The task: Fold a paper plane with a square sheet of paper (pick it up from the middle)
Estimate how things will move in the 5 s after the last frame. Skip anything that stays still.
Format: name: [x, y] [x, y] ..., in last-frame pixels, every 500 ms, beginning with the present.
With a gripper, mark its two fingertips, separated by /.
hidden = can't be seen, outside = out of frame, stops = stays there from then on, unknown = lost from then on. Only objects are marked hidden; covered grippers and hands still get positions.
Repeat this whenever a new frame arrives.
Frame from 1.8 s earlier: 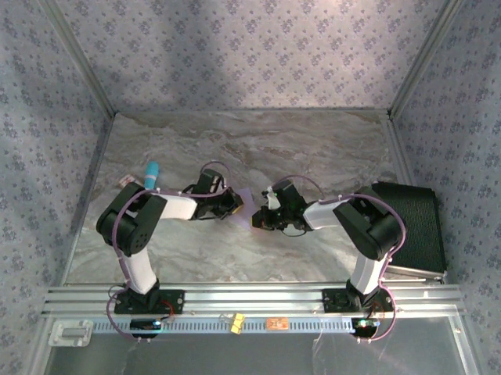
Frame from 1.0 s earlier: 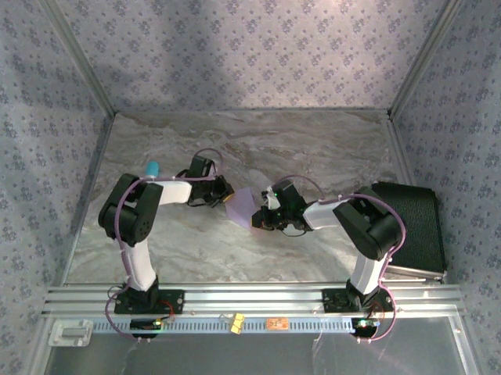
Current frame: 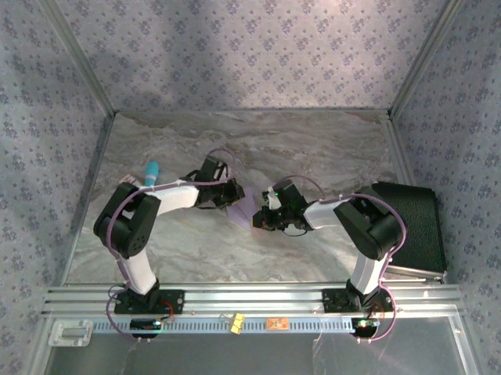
robot's right gripper: [253, 225]/[253, 225] [255, 224]/[255, 224] [252, 218]/[252, 219] [258, 224]/[258, 224] [258, 226]/[258, 226] [264, 231]/[264, 231] [261, 227]/[261, 227] [266, 235]/[267, 235] [273, 235]/[276, 235] [269, 230]/[276, 234] [267, 235]/[273, 238]

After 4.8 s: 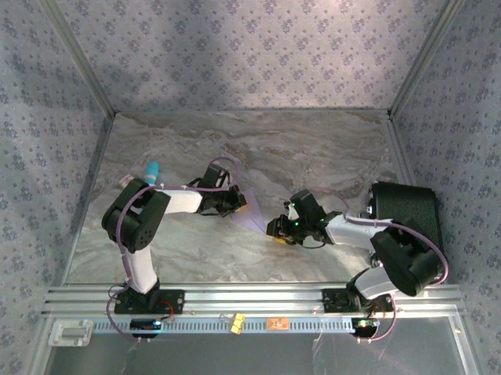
purple folded paper: [249, 213] [249, 213] [248, 213] [248, 213] [248, 213] [248, 212] [253, 204] [263, 197] [275, 192] [281, 193] [286, 192]
robot's left gripper: [245, 205]/[245, 205] [245, 205]/[245, 205] [245, 205]/[245, 205] [245, 205]/[245, 205] [245, 205]/[245, 204] [241, 201]/[247, 197] [210, 187]/[222, 181] [206, 194]/[220, 188] [209, 196]/[223, 189] [197, 204]/[214, 195] [195, 209]/[213, 198]
robot's right gripper: [267, 233]/[273, 237] [266, 235]/[273, 239] [263, 231]/[269, 235] [262, 226]/[267, 229] [263, 225]/[266, 227] [264, 225]/[265, 226] [269, 219]/[269, 219] [275, 217]/[276, 217] [287, 215]/[287, 215] [292, 216]/[292, 216] [291, 212]/[292, 212]

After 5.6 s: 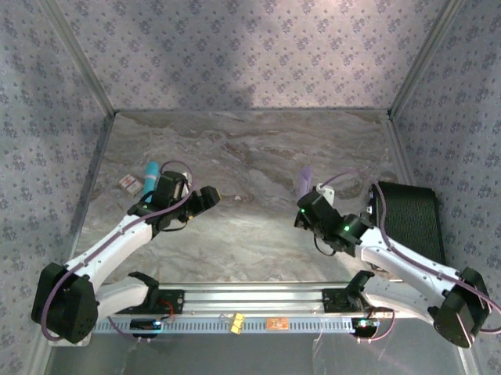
purple folded paper: [304, 191] [302, 190] [296, 191] [291, 190] [286, 194] [279, 199] [272, 205] [269, 207] stops
robot's left gripper: [198, 208]/[217, 197] [196, 207]/[215, 196] [180, 205]/[199, 191] [176, 206]/[194, 191] [173, 207]/[191, 192] [172, 210]/[190, 194] [177, 209]/[194, 193] [183, 206]/[198, 189] [185, 206]/[199, 190] [188, 205]/[202, 190] [209, 203]/[221, 193]
robot's right gripper: [304, 212]/[305, 212] [304, 211]/[305, 211] [303, 211]/[303, 211] [299, 207]/[300, 207] [291, 211]/[291, 211] [275, 222]/[277, 220] [263, 220]/[270, 217] [273, 214]/[276, 214] [273, 221]/[276, 222] [262, 218]/[266, 222] [270, 191]/[281, 200]

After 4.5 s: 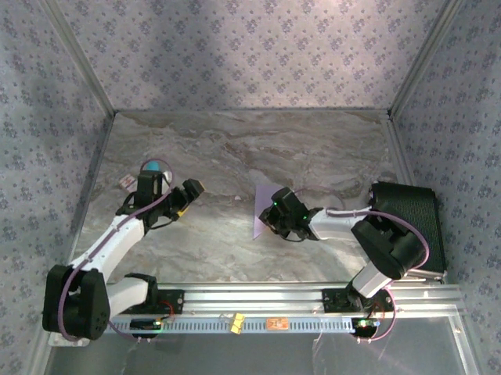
robot's left gripper: [188, 205]/[202, 190] [210, 203]/[221, 193] [241, 194]/[248, 190] [261, 191]/[265, 189] [261, 200]/[265, 198] [261, 205]/[264, 204] stops
robot's right gripper: [262, 218]/[266, 222] [270, 191]/[282, 199] [286, 200]/[308, 212] [294, 203]/[313, 217] [285, 208]/[301, 220] [279, 206]/[291, 217] [276, 205]/[284, 214] [274, 210]/[281, 218] [272, 207]/[279, 213] [272, 202]/[278, 208] [274, 198]/[279, 203]

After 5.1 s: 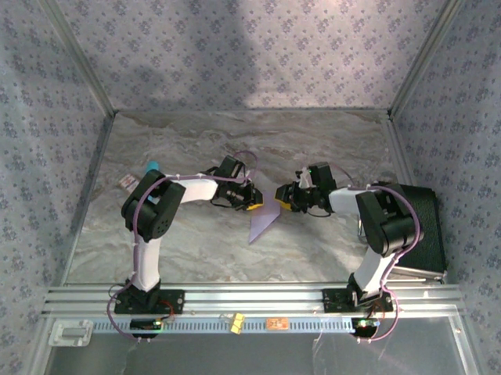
robot's left gripper: [260, 206]/[263, 204] [259, 205]/[262, 204] [259, 205]/[263, 203] [250, 197]/[259, 195] [250, 221]/[263, 227] [253, 218]/[263, 225] [251, 219]/[258, 224] [251, 220]/[256, 224] stops

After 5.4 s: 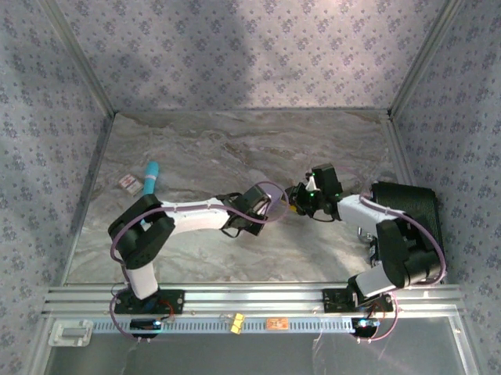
purple folded paper: [268, 207] [272, 206] [279, 205] [281, 206] [282, 206] [284, 205] stops
robot's left gripper: [257, 223]/[257, 223] [264, 225]/[264, 225] [270, 226]/[270, 226] [276, 226]/[276, 226] [279, 226]/[279, 226] [281, 225]/[281, 225] [283, 223]/[283, 223] stops
robot's right gripper: [282, 199]/[286, 204] [287, 201]/[293, 207] [289, 211]/[292, 214] [287, 209]/[288, 209] [285, 207]/[285, 207] [292, 207]/[292, 207] [289, 206]/[290, 206] [285, 204]/[285, 204] stops

